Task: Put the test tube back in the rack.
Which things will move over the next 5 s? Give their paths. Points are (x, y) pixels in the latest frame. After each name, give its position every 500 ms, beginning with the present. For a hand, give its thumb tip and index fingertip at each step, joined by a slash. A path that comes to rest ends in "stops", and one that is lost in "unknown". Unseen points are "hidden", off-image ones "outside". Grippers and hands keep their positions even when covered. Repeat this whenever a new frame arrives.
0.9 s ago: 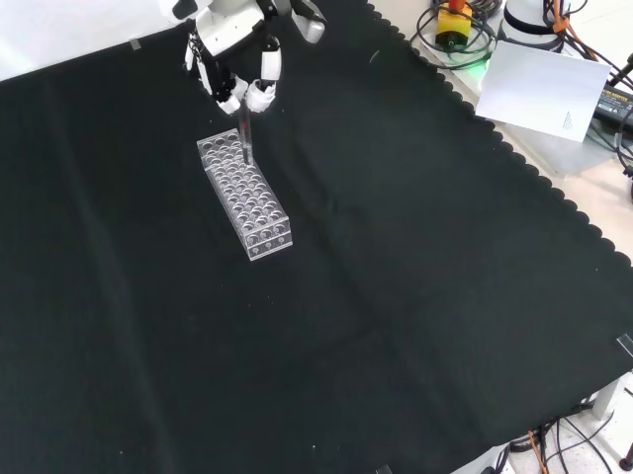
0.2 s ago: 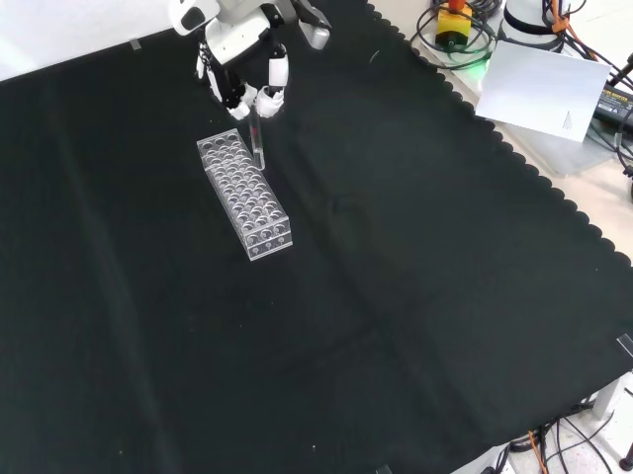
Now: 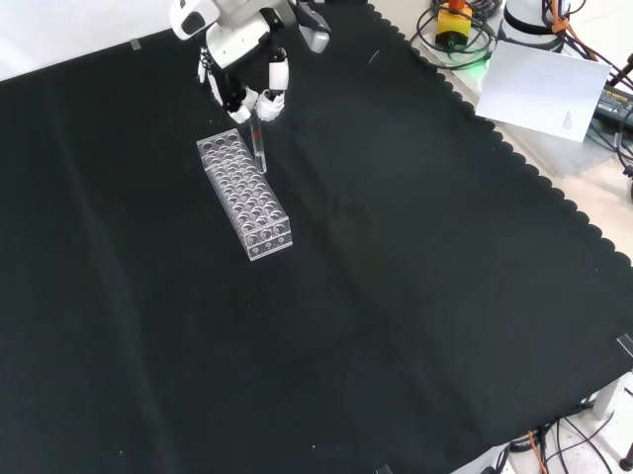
clear glass test tube: (258, 141) (257, 152) (257, 155) (257, 157) (256, 158) (256, 160) (257, 163) (258, 169) (260, 175) (261, 180) (264, 182)
white and black robot hand: (263, 115)/(243, 118) (262, 125)/(242, 129) (261, 129)/(241, 133) (261, 131)/(241, 135) (260, 133)/(241, 137) (260, 134)/(240, 138) (261, 138)/(241, 142) (263, 144)/(243, 149) (264, 152)/(245, 157) (267, 156)/(248, 162) (272, 161)/(252, 168)

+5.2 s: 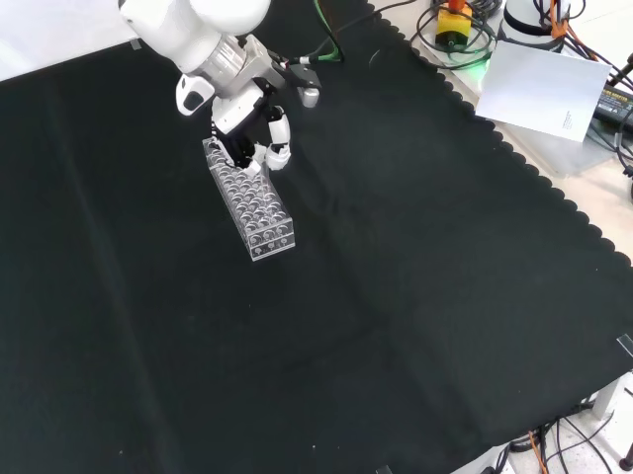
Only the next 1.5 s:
white and black robot hand: (274, 164)/(254, 171) (278, 170)/(252, 177) (277, 166)/(232, 175) (271, 150)/(224, 158)

